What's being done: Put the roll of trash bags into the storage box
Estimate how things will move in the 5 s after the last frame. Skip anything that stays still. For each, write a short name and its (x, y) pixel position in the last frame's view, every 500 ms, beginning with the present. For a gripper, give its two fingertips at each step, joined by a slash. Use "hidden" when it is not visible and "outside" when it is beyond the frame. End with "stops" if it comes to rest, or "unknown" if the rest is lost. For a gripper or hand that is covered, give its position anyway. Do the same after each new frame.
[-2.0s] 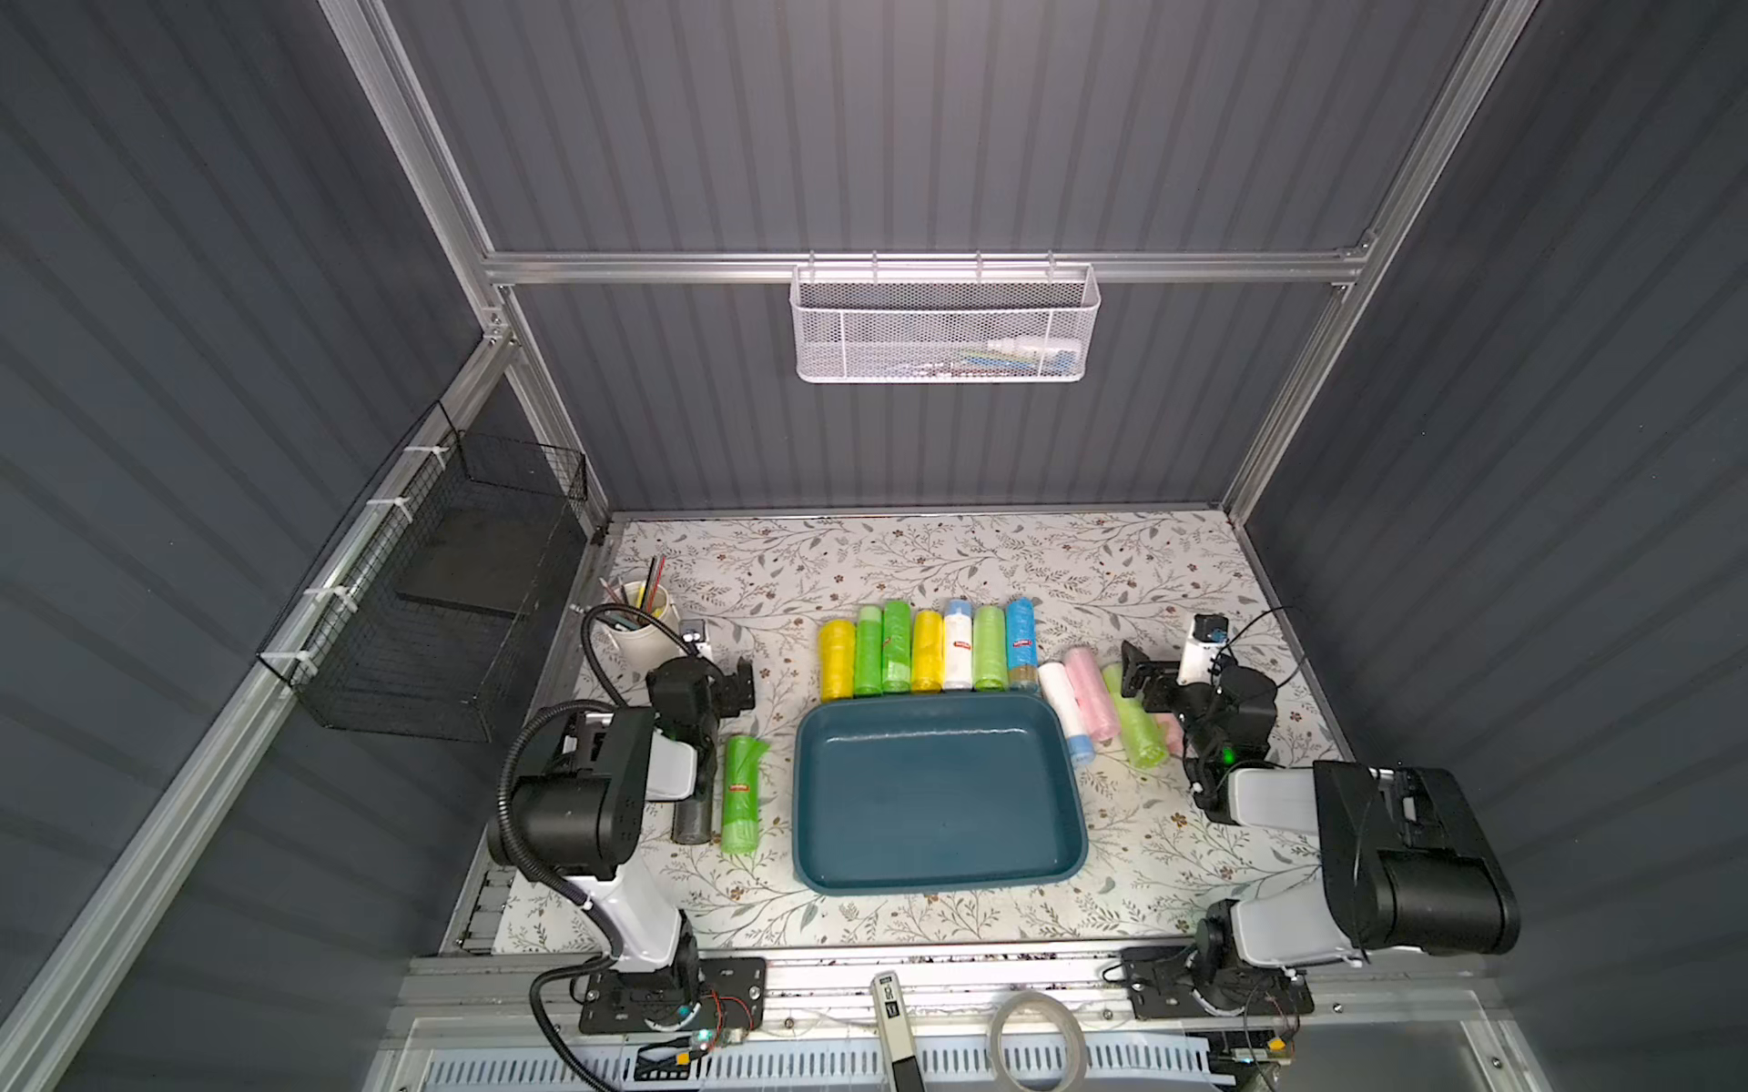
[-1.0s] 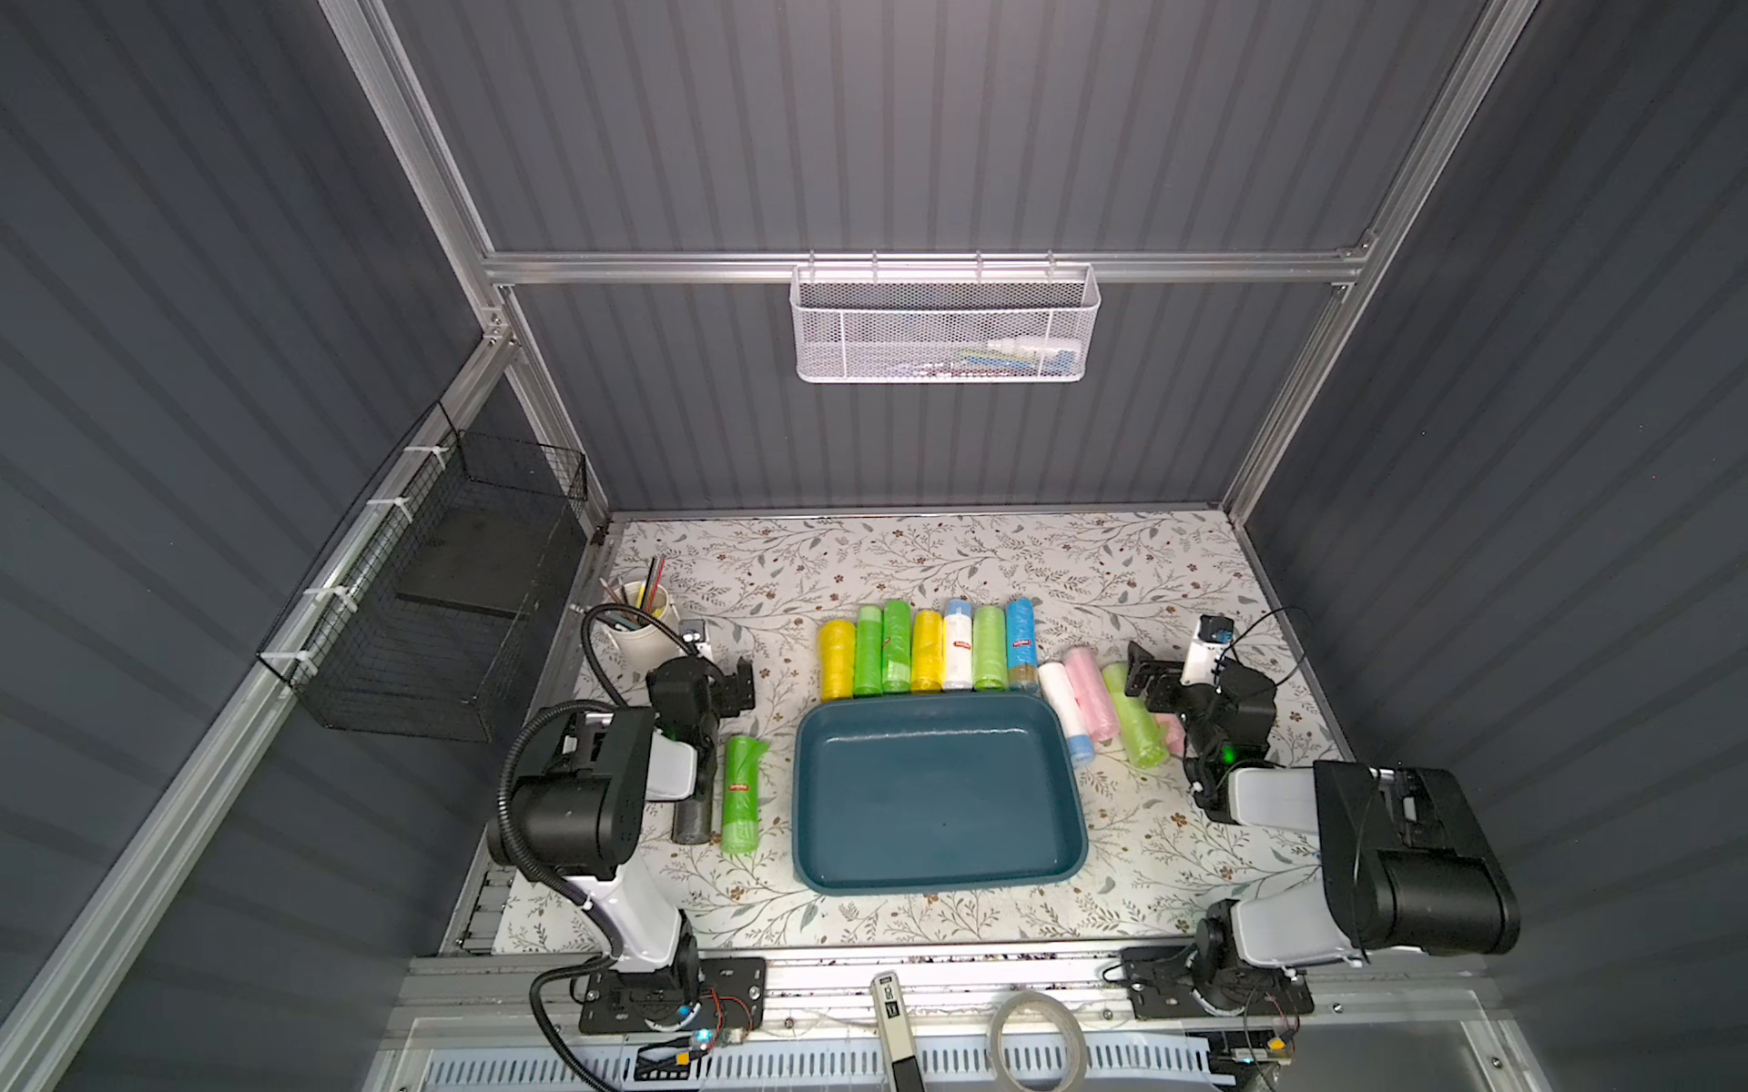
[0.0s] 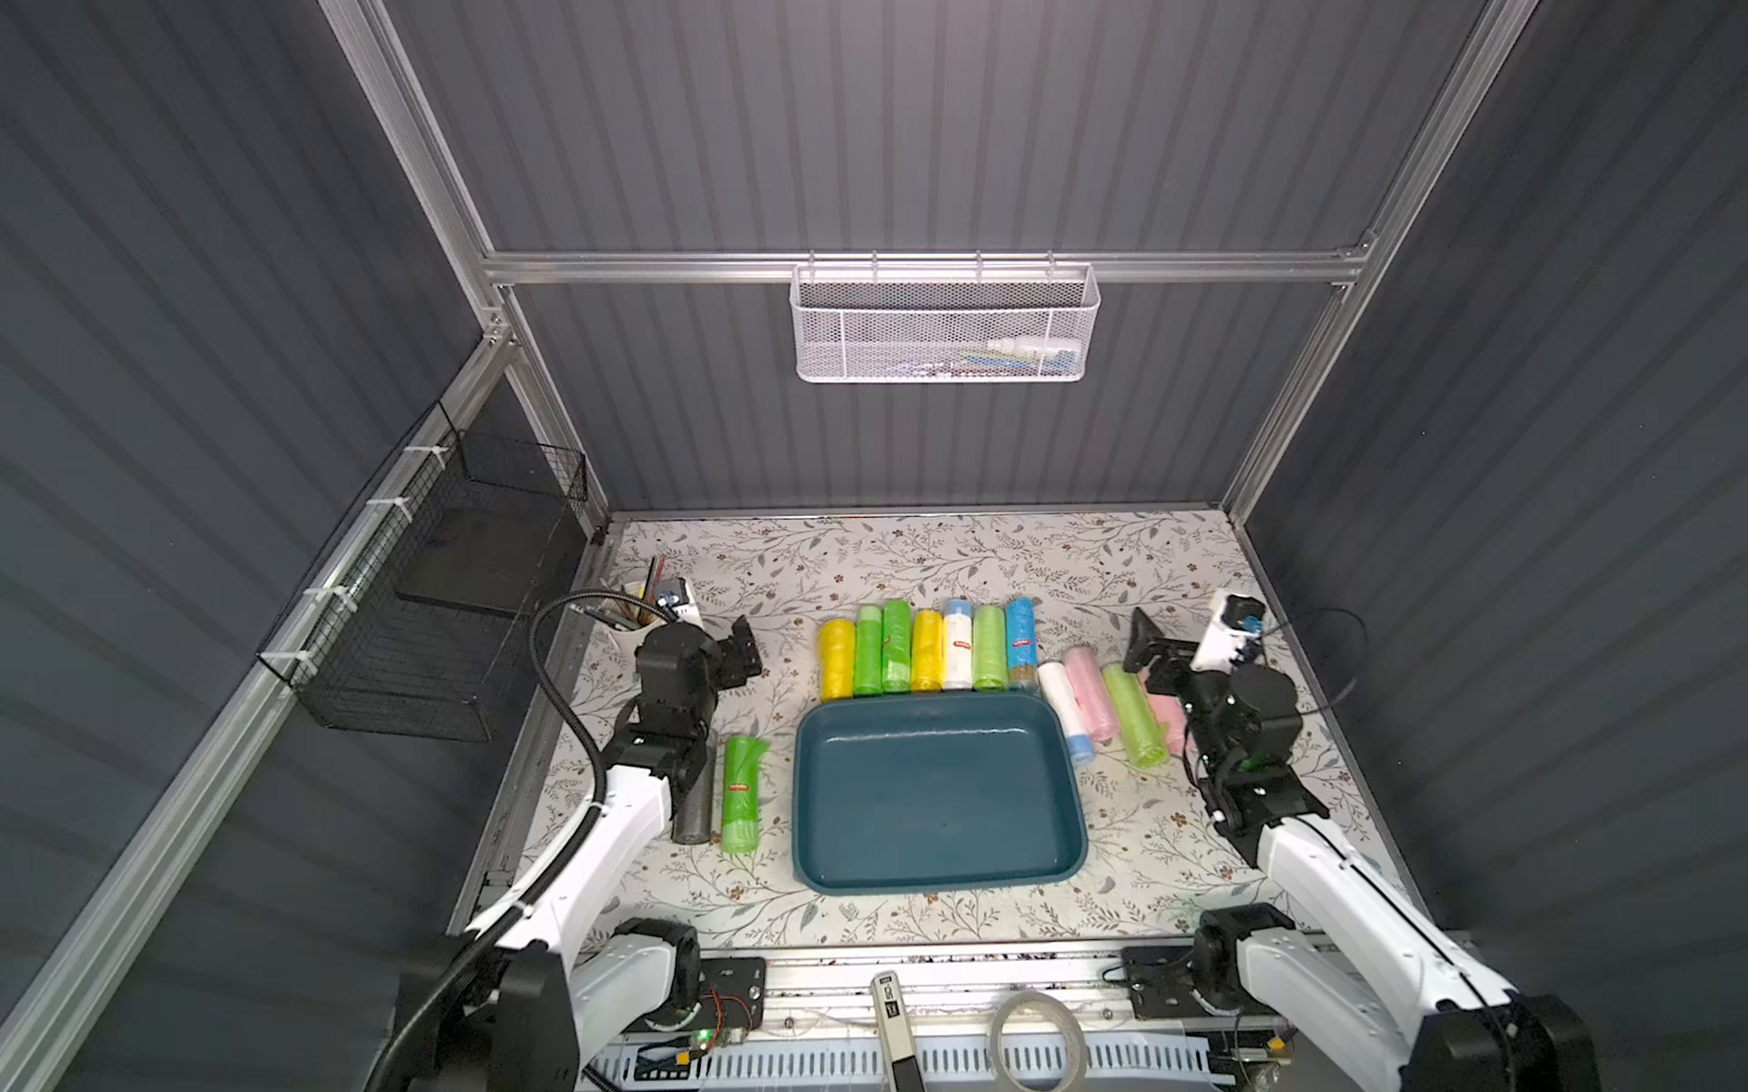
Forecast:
gray trash bag roll: (694, 794) (694, 794) (694, 794) (694, 794) (694, 794) (696, 793) (694, 784) (694, 752) (752, 736) (832, 736) (839, 758)
left gripper: (686, 622)/(743, 617) (681, 712)/(743, 707) (664, 778)/(729, 762) (661, 784)/(726, 767) (663, 792)/(720, 780) (669, 792)/(718, 784) (669, 781)/(716, 775) (671, 755)/(718, 748) (730, 743)/(774, 735) (810, 744)/(851, 736) (817, 766)/(860, 759)
right gripper: (1136, 609)/(1128, 666) (992, 667)/(1022, 721) (953, 729)/(997, 784) (961, 718)/(1002, 778) (971, 714)/(1008, 775) (975, 709)/(1011, 772) (975, 704)/(1013, 767) (975, 720)/(1015, 779) (994, 727)/(1004, 789) (1019, 729)/(988, 798) (1017, 730)/(987, 800)

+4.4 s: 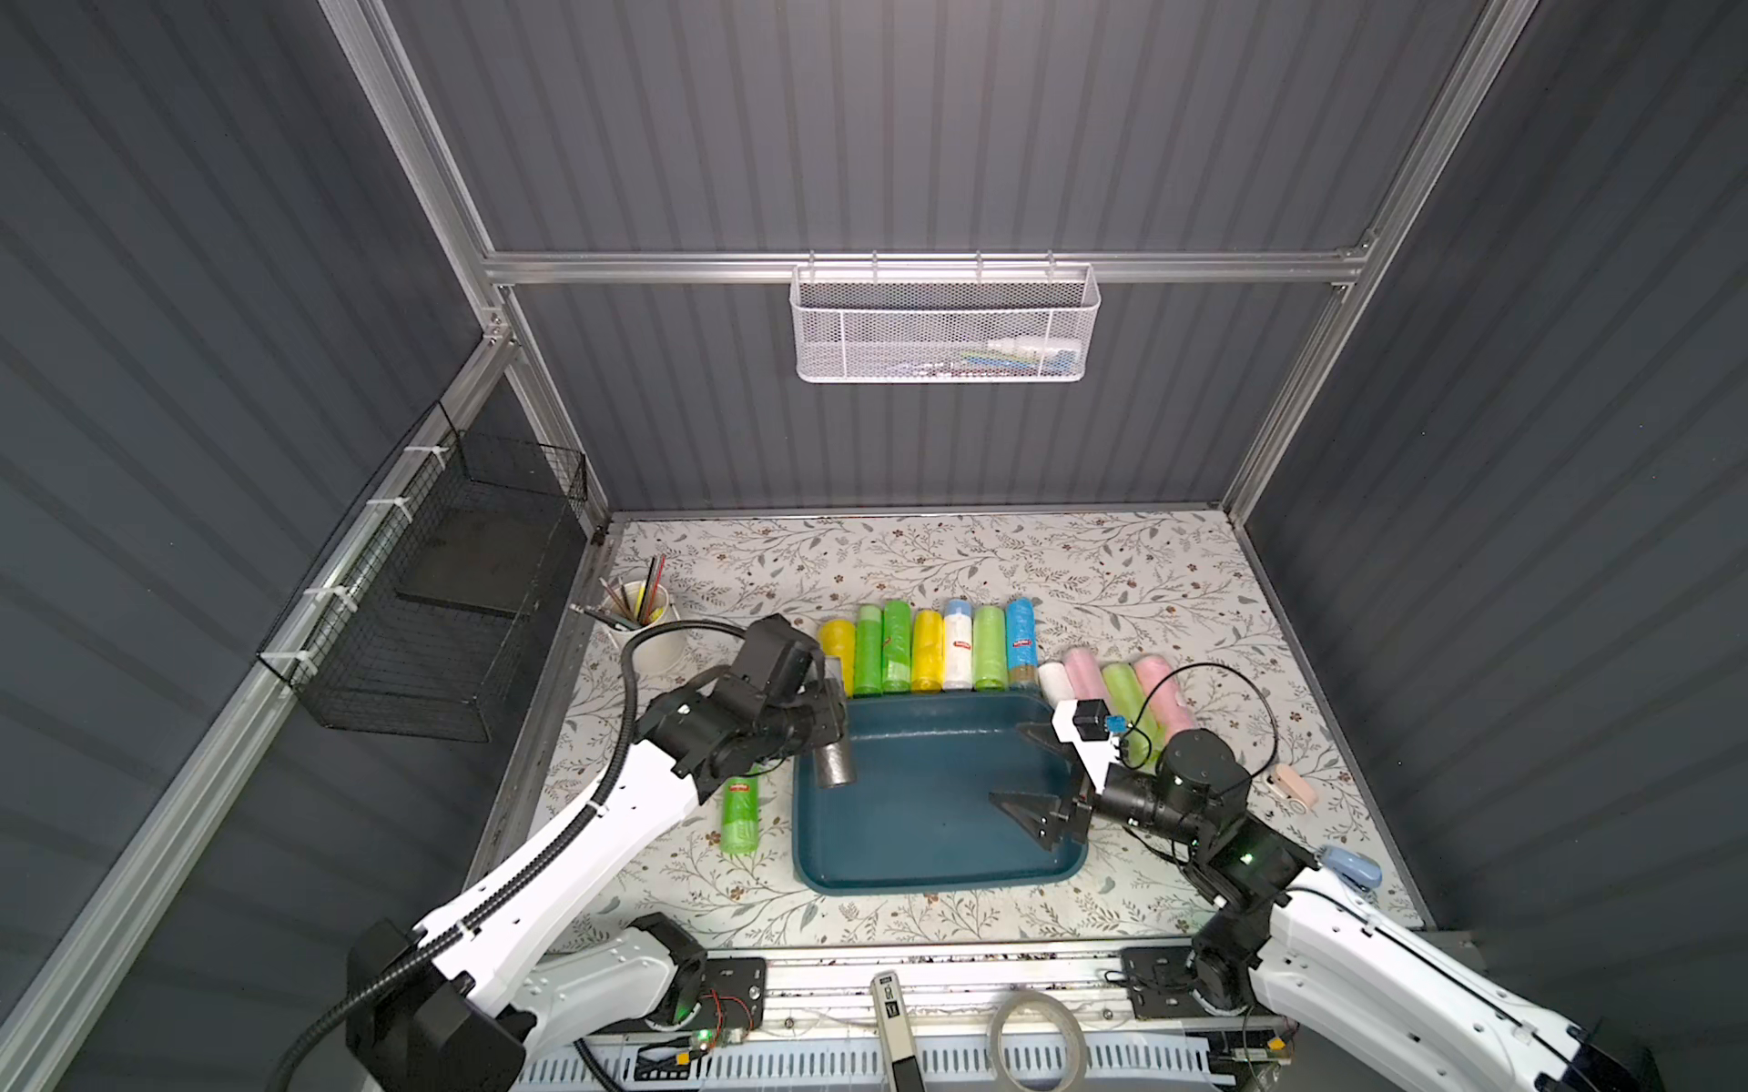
gray trash bag roll: (830, 732) (837, 753) (844, 775) (843, 790) (839, 796) (843, 812) stops
left gripper: (808, 740)/(849, 732) (815, 761)/(858, 754) (822, 783)/(868, 777) (821, 796)/(869, 790) (817, 802)/(866, 796) (821, 816)/(870, 810) (822, 830)/(869, 827) (820, 833)/(866, 832) (817, 833)/(866, 833) (815, 831)/(869, 831) (810, 814)/(871, 809)

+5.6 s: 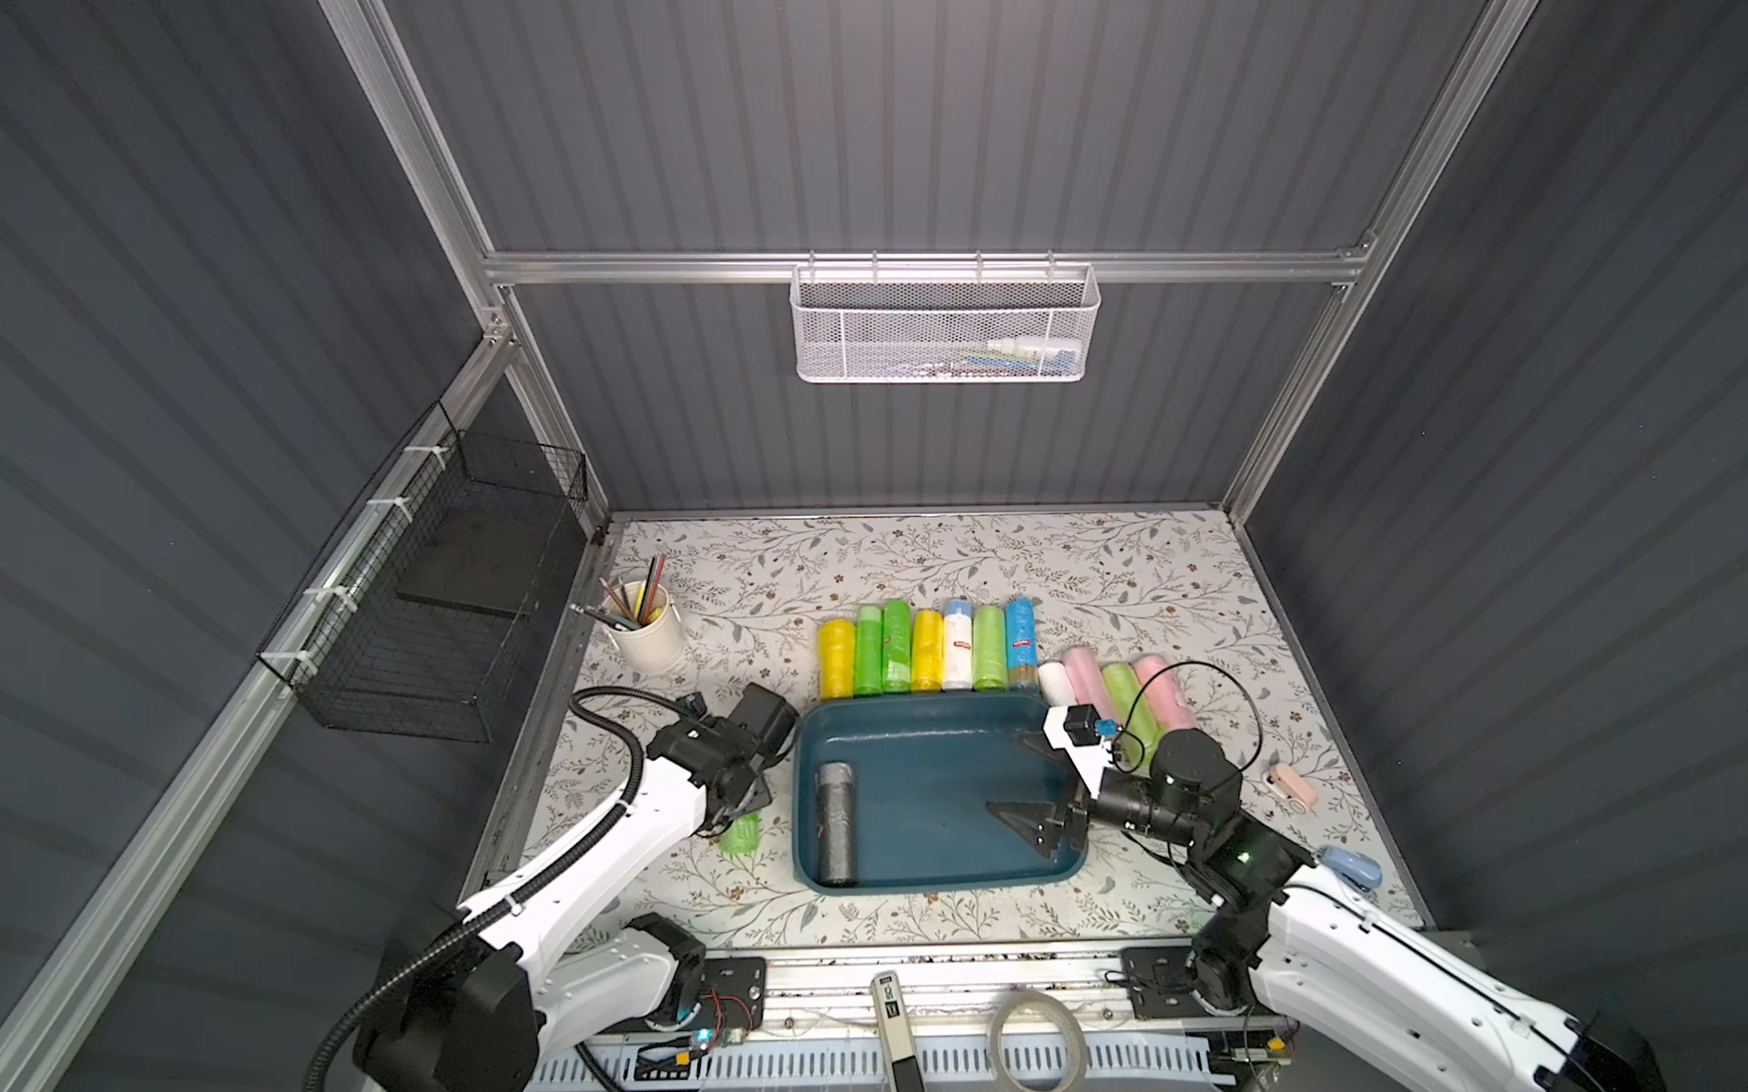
bright green trash bag roll: (740, 792) (740, 792) (748, 784) (768, 764) (828, 763) (869, 777) (878, 794) (875, 799) stops
left gripper: (710, 824)/(768, 805) (710, 814)/(773, 800) (724, 808)/(775, 800) (743, 787)/(793, 778) (804, 788)/(854, 781) (844, 804)/(895, 798) (853, 819)/(903, 813) (851, 824)/(902, 819) stops

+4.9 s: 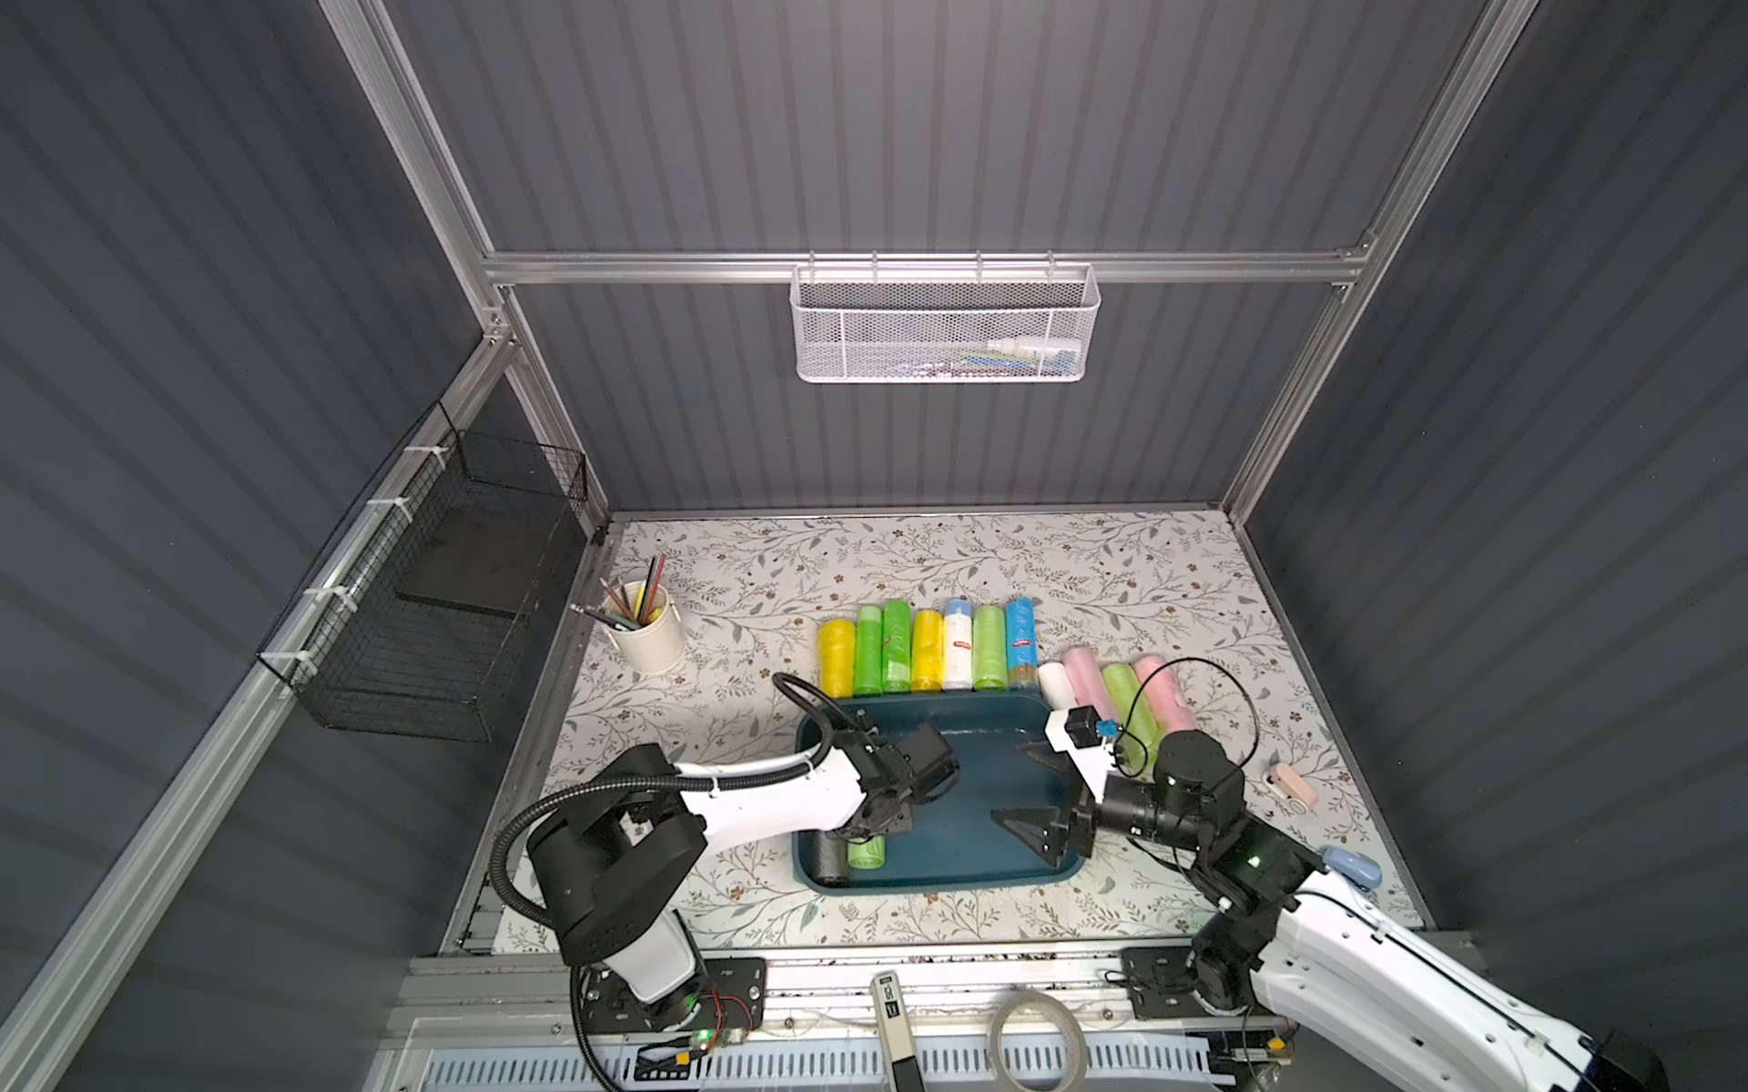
left gripper: (847, 833)/(896, 830) (847, 833)/(896, 830) (847, 833)/(896, 830) (844, 830)/(899, 827) (842, 823)/(903, 819) (848, 799)/(911, 794) (897, 725)/(945, 684) (960, 727)/(1006, 689) stops
right gripper: (1022, 748)/(989, 814) (1022, 748)/(989, 814) (1022, 748)/(989, 814) (1022, 748)/(989, 814) (1021, 746)/(989, 812) (1019, 734)/(991, 802) (1045, 695)/(1055, 752) (1161, 635)/(1156, 683) (1168, 654)/(1169, 696) (1155, 673)/(1181, 707) (1155, 682)/(1187, 705)

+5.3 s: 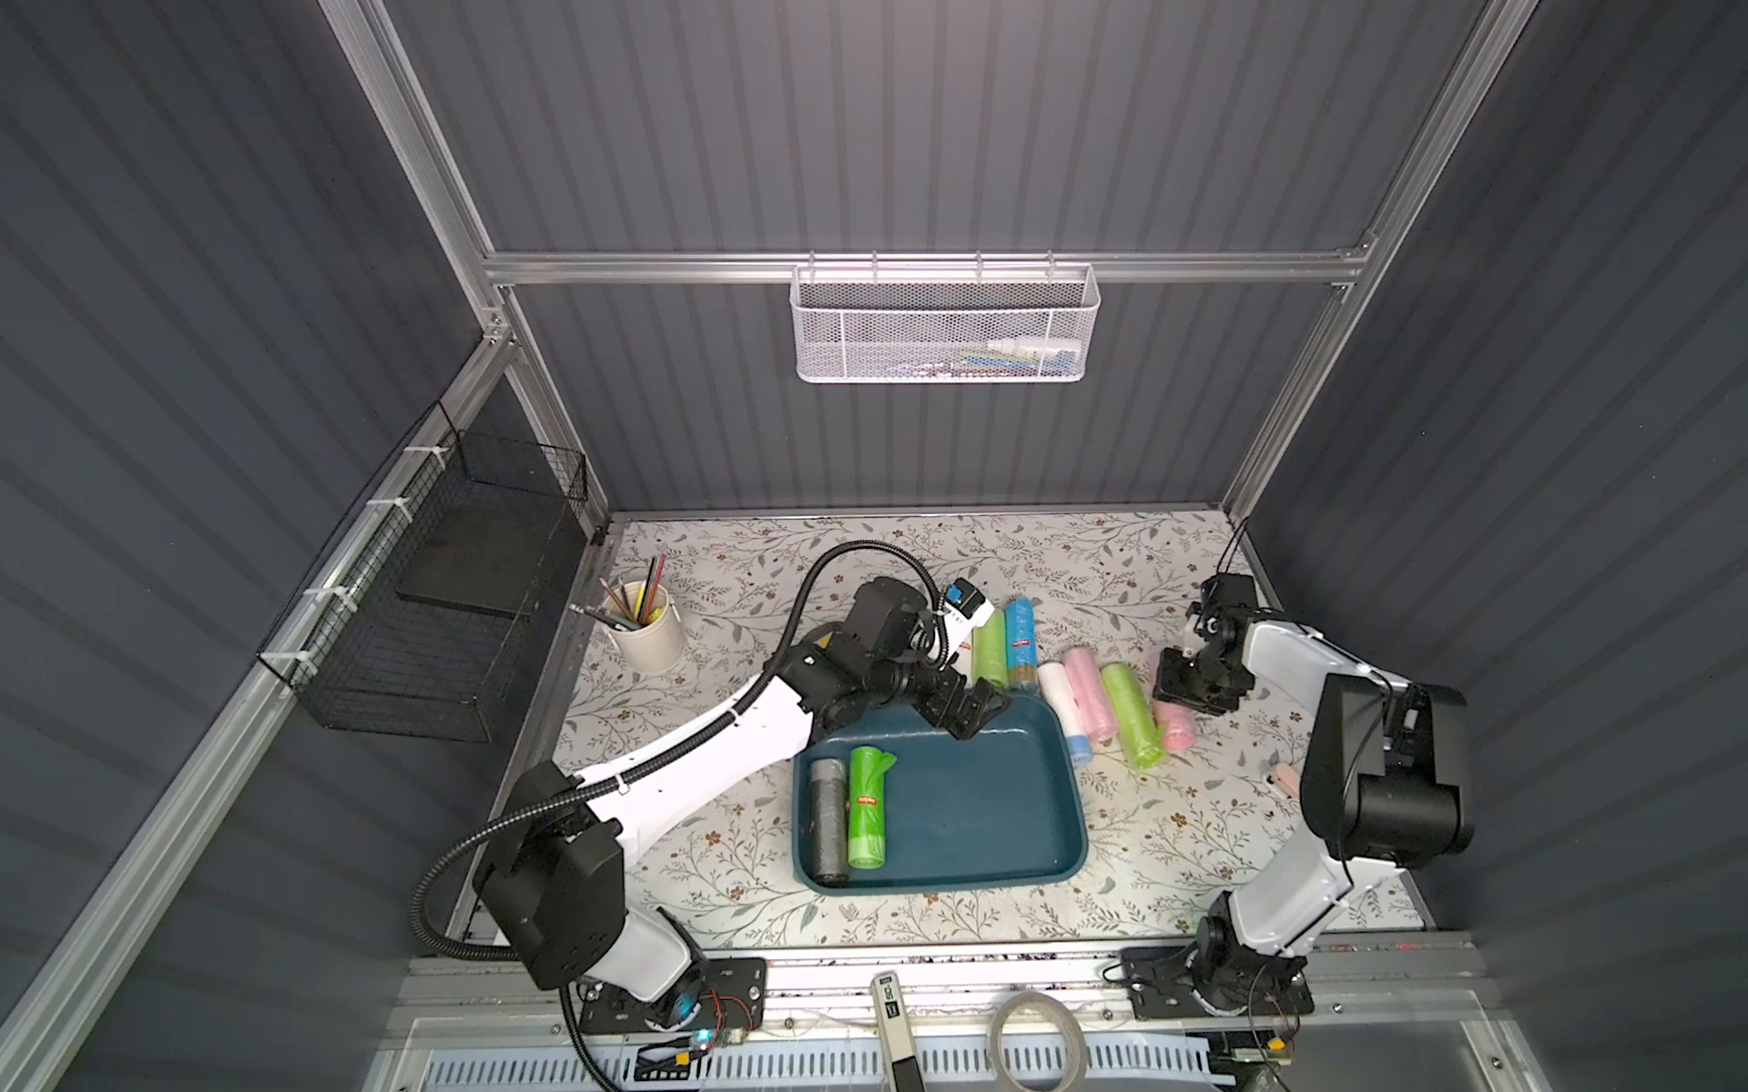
pink trash bag roll: (1172, 704) (1185, 666) (1074, 705) (994, 732) (943, 755) (919, 772) (916, 781) (917, 784) (916, 785) stops
left gripper: (959, 737)/(1008, 699) (967, 721)/(997, 680) (891, 781)/(905, 729) (851, 809)/(859, 751) (849, 822)/(871, 769) (851, 834)/(885, 783) (847, 842)/(881, 793) stops
right gripper: (1155, 688)/(1191, 704) (1169, 655)/(1202, 677) (1054, 696)/(1092, 726) (973, 722)/(1013, 755) (924, 746)/(966, 774) (900, 763)/(945, 787) (896, 770)/(942, 792) stops

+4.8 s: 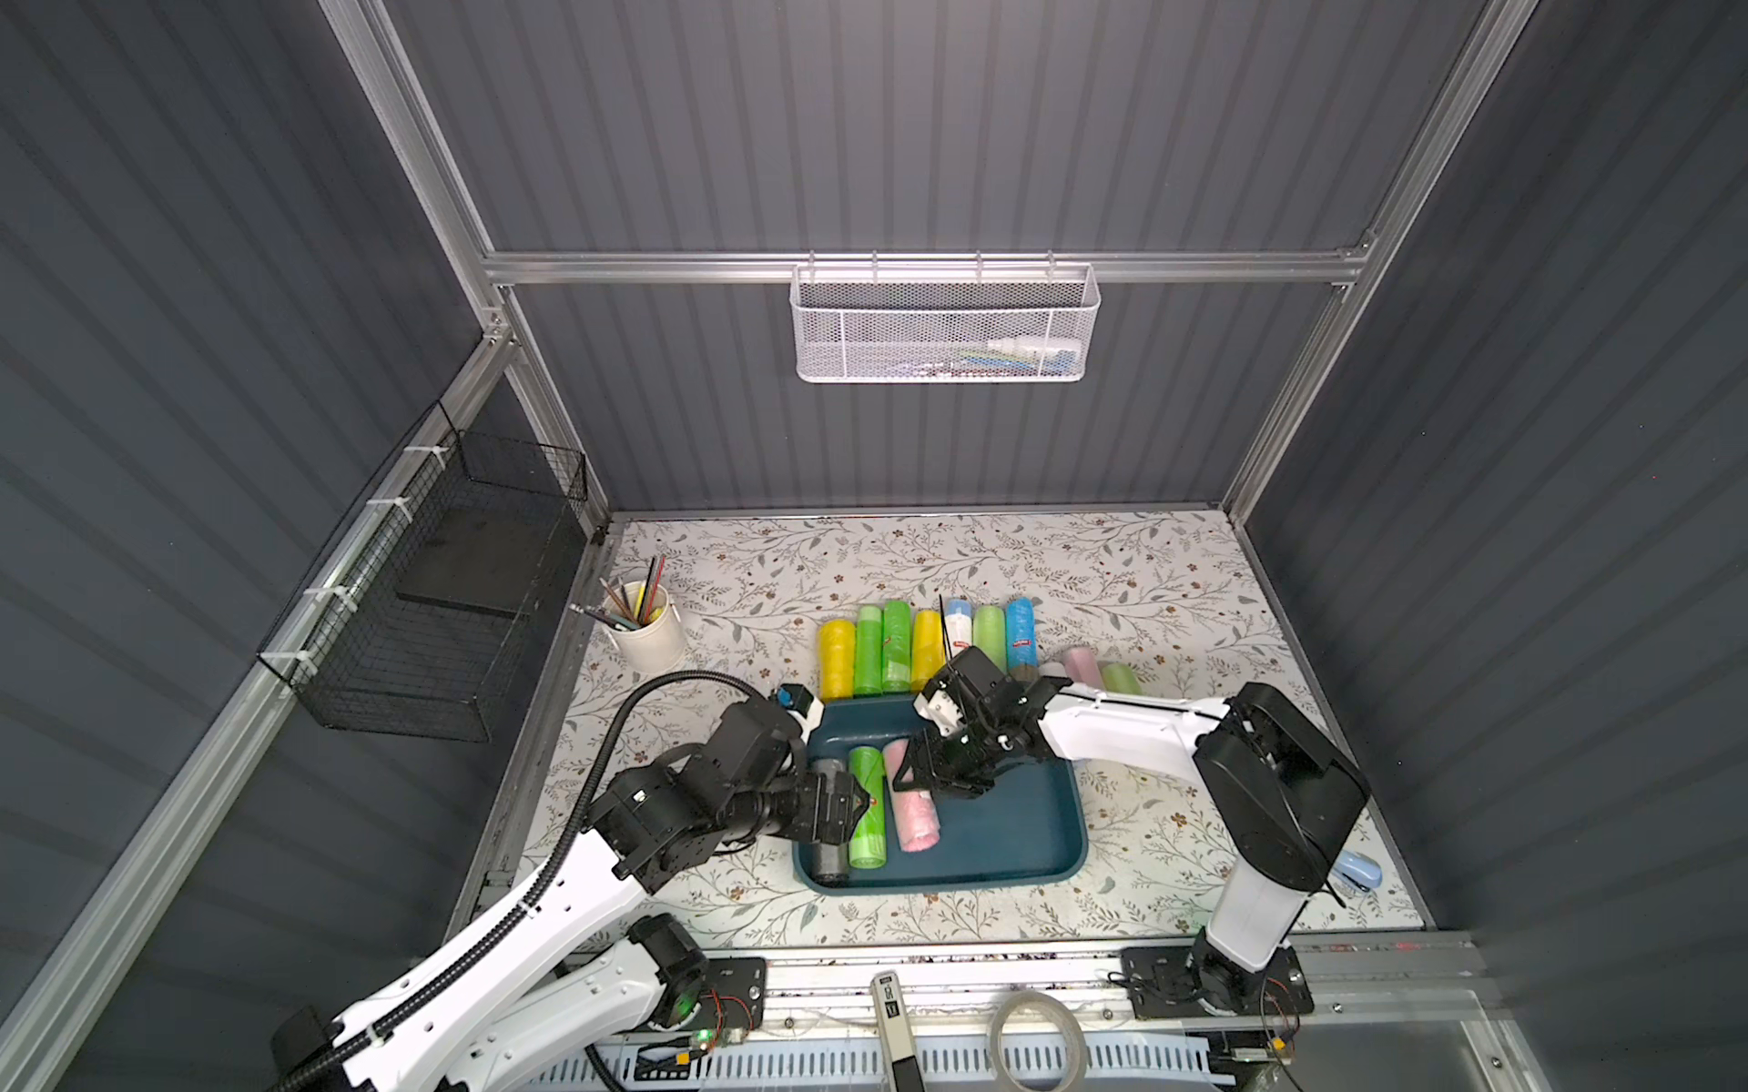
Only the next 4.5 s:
left gripper: (839, 844)/(869, 797) (841, 844)/(871, 797) (861, 831)/(889, 790) (899, 815)/(930, 774) (963, 809)/(999, 767) (959, 800)/(996, 756) (959, 800)/(994, 756) (958, 801)/(993, 758) (951, 805)/(983, 761) (930, 805)/(963, 757)
right gripper: (893, 781)/(937, 792) (885, 775)/(931, 786) (928, 728)/(971, 751) (1031, 670)/(1054, 705) (1162, 657)/(1147, 703) (1140, 679)/(1140, 719) (1117, 699)/(1158, 723) (1118, 701)/(1158, 717) (1122, 696)/(1161, 711) (1132, 687)/(1170, 705)

